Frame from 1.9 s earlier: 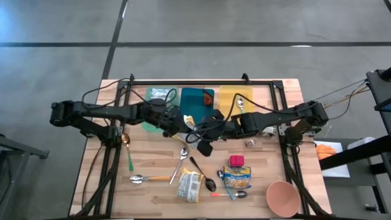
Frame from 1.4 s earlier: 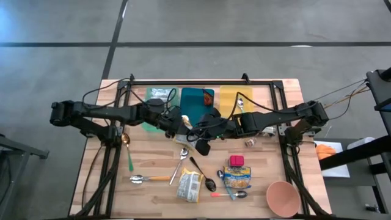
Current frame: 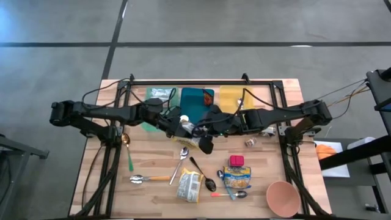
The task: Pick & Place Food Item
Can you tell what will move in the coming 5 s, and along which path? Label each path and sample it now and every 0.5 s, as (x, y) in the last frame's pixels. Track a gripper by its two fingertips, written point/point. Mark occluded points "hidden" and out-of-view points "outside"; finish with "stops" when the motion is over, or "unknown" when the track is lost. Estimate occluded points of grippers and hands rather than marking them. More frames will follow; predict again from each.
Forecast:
yellow and white noodle packet: (188, 134) (185, 131) (160, 109) (158, 102) (157, 102) (157, 103) (157, 104) (158, 107) (157, 112) stops
robot's left gripper: (191, 138)/(192, 138) (183, 134)/(185, 134) (161, 112)/(165, 112) (161, 101)/(165, 103) (161, 103)/(165, 106) (156, 104)/(165, 109) (154, 99)/(165, 106) (149, 90)/(161, 95) (148, 90)/(161, 95) (150, 92)/(162, 96) (150, 92)/(162, 97)
robot's right gripper: (192, 132)/(194, 126) (200, 130)/(207, 118) (206, 130)/(213, 117) (212, 131)/(219, 118) (217, 133)/(225, 121) (218, 134)/(226, 122) (222, 142)/(226, 129) (241, 164)/(239, 150) (241, 172)/(239, 157) (237, 171)/(236, 157) (235, 168)/(235, 154)

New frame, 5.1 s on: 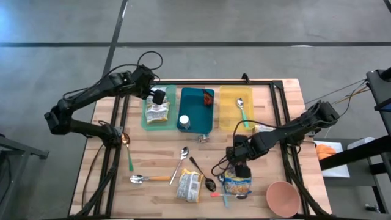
robot's right gripper: (236, 167)/(235, 154) (234, 165)/(235, 152) (225, 161)/(236, 157) (226, 164)/(239, 162) (229, 158)/(242, 154) (230, 156)/(244, 155) (230, 157)/(246, 156) (222, 157)/(237, 155) (224, 160)/(240, 161) (228, 159)/(244, 161) (228, 160)/(243, 161)

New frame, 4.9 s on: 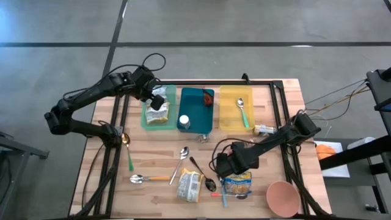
spice container with pink lid: hidden hidden hidden hidden (213, 142) (206, 132) (201, 130) (197, 130) (194, 127) (192, 123) (193, 121)
robot's left gripper: (153, 96)/(163, 103) (155, 99)/(164, 106) (157, 101)/(165, 108) (157, 102)/(166, 109) (166, 107)/(174, 110) (178, 113)/(184, 116) (186, 118)/(191, 120) (187, 120)/(192, 122) (190, 121)/(197, 123) (194, 120)/(197, 122) (195, 120)/(197, 122)
robot's right gripper: (228, 160)/(244, 161) (226, 164)/(238, 164) (226, 163)/(237, 161) (225, 159)/(235, 156) (212, 151)/(220, 143) (203, 138)/(209, 127) (200, 134)/(205, 123) (197, 135)/(200, 122) (194, 130)/(198, 118) (194, 126)/(197, 114) (194, 125)/(198, 112)

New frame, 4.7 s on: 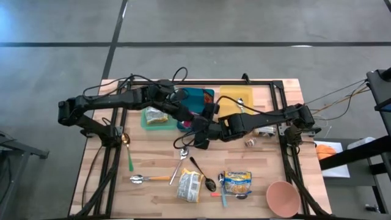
spice container with pink lid: (192, 122) (194, 121) (195, 117) (193, 109) (191, 107) (189, 106) (187, 106) (185, 109) (182, 113) stops
robot's left gripper: (195, 120)/(197, 121) (195, 119)/(198, 121) (196, 114)/(199, 114) (193, 107)/(197, 106) (187, 99)/(194, 100) (187, 100)/(194, 101) (184, 103)/(191, 105) (184, 106)/(191, 108) (180, 112)/(187, 114) (179, 112)/(189, 115) (180, 108)/(191, 112)
robot's right gripper: (194, 125)/(198, 113) (196, 126)/(202, 110) (202, 123)/(207, 109) (212, 121)/(218, 105) (224, 117)/(233, 102) (225, 117)/(234, 102) (227, 119)/(235, 103) stops

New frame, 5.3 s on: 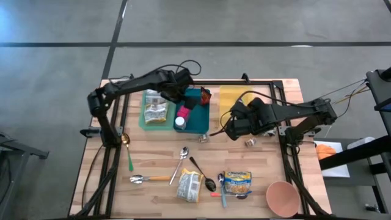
robot's left gripper: (180, 103)/(190, 107) (178, 99)/(187, 106) (176, 100)/(183, 108) (173, 103)/(180, 112) (170, 102)/(177, 110) stops
robot's right gripper: (231, 121)/(243, 109) (240, 133)/(257, 131) (239, 135)/(253, 141) (236, 148)/(244, 135) (250, 152)/(249, 136) (251, 155)/(247, 141) (250, 154)/(245, 140) (250, 153)/(245, 141) (248, 148)/(247, 143) (236, 145)/(239, 140) (242, 138)/(255, 139)

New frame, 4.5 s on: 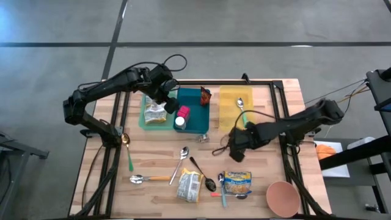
small glass spice jar: hidden hidden hidden hidden hidden hidden (236, 143) (228, 128) (217, 122) stops
robot's left gripper: (170, 102)/(178, 109) (170, 103)/(178, 110) (170, 103)/(177, 110) (170, 103)/(178, 110) (170, 104)/(178, 111) (170, 104)/(178, 111) (174, 107)/(182, 112) (199, 110)/(206, 111) (202, 114)/(209, 115) (206, 120)/(213, 121) (206, 120)/(213, 121)
robot's right gripper: (236, 145)/(239, 140) (242, 138)/(255, 139) (245, 141)/(258, 143) (247, 142)/(259, 145) (246, 144)/(256, 146) (248, 144)/(255, 145) (236, 150)/(241, 145) (226, 131)/(231, 124) (214, 127)/(218, 120) stops

